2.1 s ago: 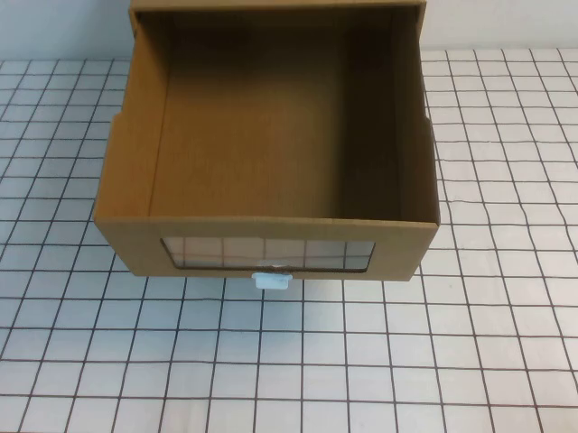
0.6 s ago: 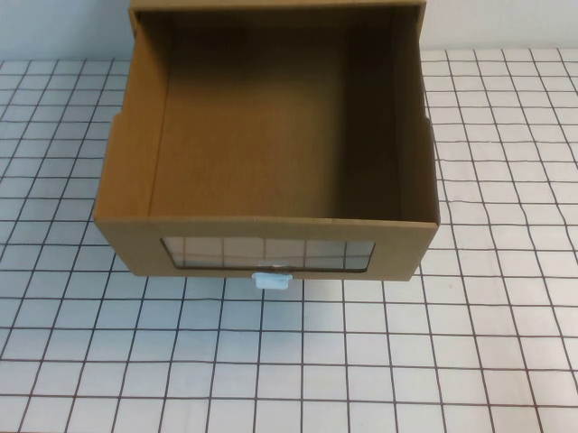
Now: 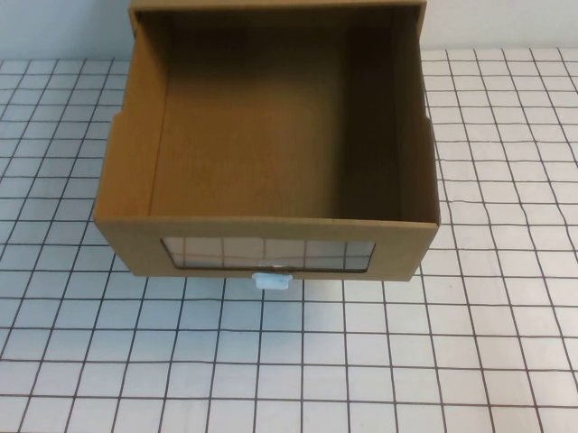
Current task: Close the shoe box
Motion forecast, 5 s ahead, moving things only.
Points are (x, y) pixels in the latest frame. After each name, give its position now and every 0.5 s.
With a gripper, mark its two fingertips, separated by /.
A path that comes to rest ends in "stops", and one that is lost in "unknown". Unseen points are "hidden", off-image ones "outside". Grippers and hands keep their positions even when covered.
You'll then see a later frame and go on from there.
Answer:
brown cardboard shoe box drawer with window: (269, 147) (269, 147) (269, 147) (269, 147) (269, 147) (269, 147) (269, 147) (275, 139) (281, 131) (283, 121) (282, 111)
right gripper: outside outside outside outside outside (545, 119)/(544, 97) (358, 297)/(349, 278) (320, 276)/(312, 261) (283, 255)/(276, 243) (268, 227)/(261, 216) (266, 192)/(260, 182)

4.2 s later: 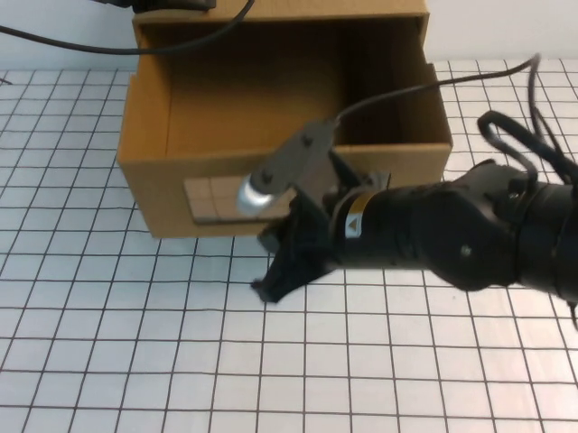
brown cardboard shoe box drawer with window: (284, 127) (283, 117) (282, 107) (281, 97) (281, 90) (281, 83) (281, 76) (279, 73) (281, 69) (281, 69) (280, 64)
right gripper: (268, 247)/(262, 236) (267, 213)/(261, 202) (266, 179)/(260, 168) (265, 144)/(259, 134) (252, 130)/(247, 120) (239, 117)/(234, 106) (231, 99)/(227, 88) (245, 66)/(239, 55) (282, 44)/(276, 35) (292, 28)/(286, 18) outside

